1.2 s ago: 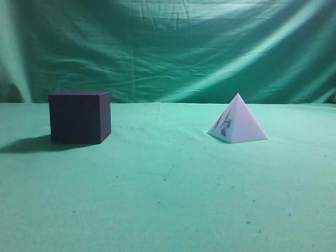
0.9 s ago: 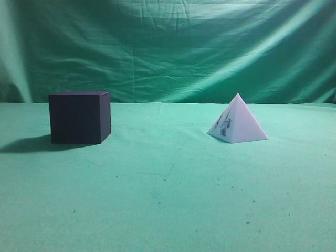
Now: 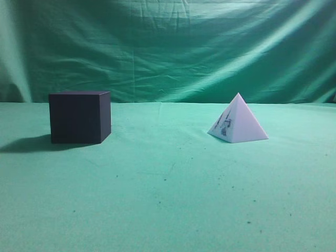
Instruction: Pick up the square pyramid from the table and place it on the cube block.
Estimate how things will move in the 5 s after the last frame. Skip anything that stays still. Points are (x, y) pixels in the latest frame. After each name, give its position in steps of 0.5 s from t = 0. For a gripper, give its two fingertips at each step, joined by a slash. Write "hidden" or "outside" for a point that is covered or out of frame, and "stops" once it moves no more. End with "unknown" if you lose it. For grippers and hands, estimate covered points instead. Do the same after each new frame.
white square pyramid: (238, 122) (238, 122) (238, 122) (238, 122) (238, 122) (236, 120) (229, 107) (160, 71) (90, 36) (81, 68) (80, 75)
black robot gripper: outside outside outside outside (203, 83)/(258, 89) (212, 123)/(259, 122) (215, 117)/(248, 112) (145, 81)/(180, 76) (76, 45)/(111, 40) (66, 76)/(101, 70) (59, 80)/(102, 79)

